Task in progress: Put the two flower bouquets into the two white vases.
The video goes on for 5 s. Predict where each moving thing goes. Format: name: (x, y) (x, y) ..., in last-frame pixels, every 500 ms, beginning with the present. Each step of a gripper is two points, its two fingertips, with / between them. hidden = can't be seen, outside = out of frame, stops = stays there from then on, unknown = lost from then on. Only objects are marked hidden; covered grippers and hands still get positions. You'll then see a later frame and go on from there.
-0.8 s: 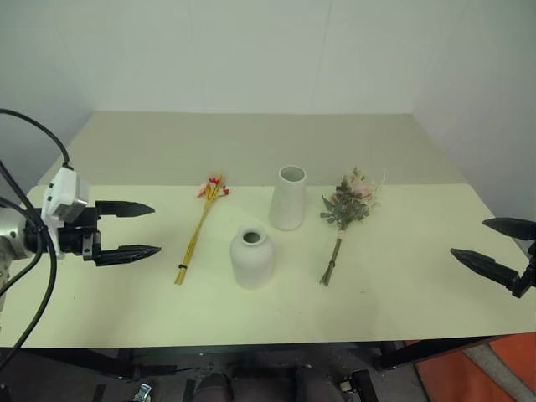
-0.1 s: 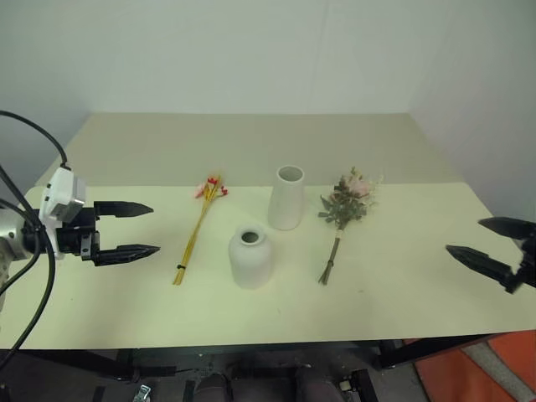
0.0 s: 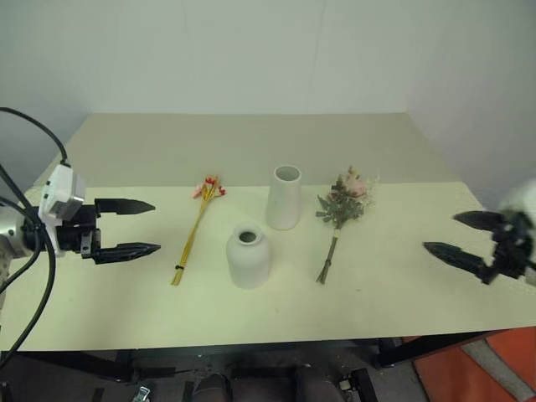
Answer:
pink rose bouquet: (344, 213) (344, 213) (344, 213) (345, 192) (345, 95) (326, 44) (299, 73) (277, 107) (265, 124) (269, 126) (273, 128)
yellow wheat bouquet with red flowers: (200, 220) (200, 220) (196, 220) (194, 219) (189, 221) (185, 223) (185, 223) (190, 221) (197, 219) (199, 219) (202, 184)
round white vase: (250, 258) (250, 258) (246, 258) (245, 258) (239, 258) (235, 259) (235, 259) (241, 258) (246, 257) (248, 257) (252, 257)
left gripper: (156, 209)/(161, 246) (173, 202)/(175, 243) (177, 207)/(178, 248) (175, 209)/(176, 250) (172, 207)/(174, 248) (163, 209)/(168, 250) (158, 211)/(165, 252) (160, 202)/(179, 232) (170, 202)/(199, 216) (187, 221)/(206, 226) (194, 202)/(202, 204)
right gripper: (452, 217)/(423, 244) (378, 201)/(352, 237) (346, 214)/(330, 233) (344, 207)/(335, 212) (337, 127)/(330, 127) (311, 91)/(304, 90) (296, 114)/(278, 115) (314, 141)/(286, 152) (360, 171)/(330, 194) (402, 197)/(377, 227) (416, 213)/(390, 243)

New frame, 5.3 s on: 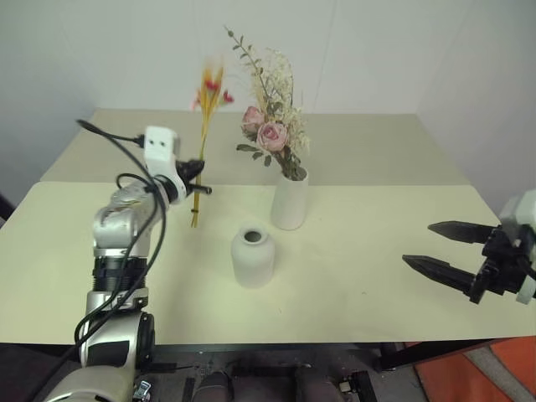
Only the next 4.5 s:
yellow wheat bouquet with red flowers: (206, 130) (189, 63) (249, 85) (266, 100) (261, 101) (248, 110) (241, 176) (238, 172) stops
left gripper: (198, 162)/(204, 163) (198, 77)/(203, 78) (250, 130)/(255, 133) (261, 156)/(267, 160) (259, 162)/(264, 166) (254, 166)/(258, 173) (257, 189)/(257, 206) (215, 199)/(216, 227) (167, 205)/(171, 237) (144, 209)/(150, 242)
right gripper: (427, 227)/(402, 257) (430, 239)/(403, 267) (426, 246)/(397, 274) (419, 245)/(393, 276) (417, 242)/(392, 275) (419, 241)/(394, 273) (420, 242)/(394, 274) (426, 242)/(403, 276) (436, 239)/(416, 274) (442, 240)/(423, 274)

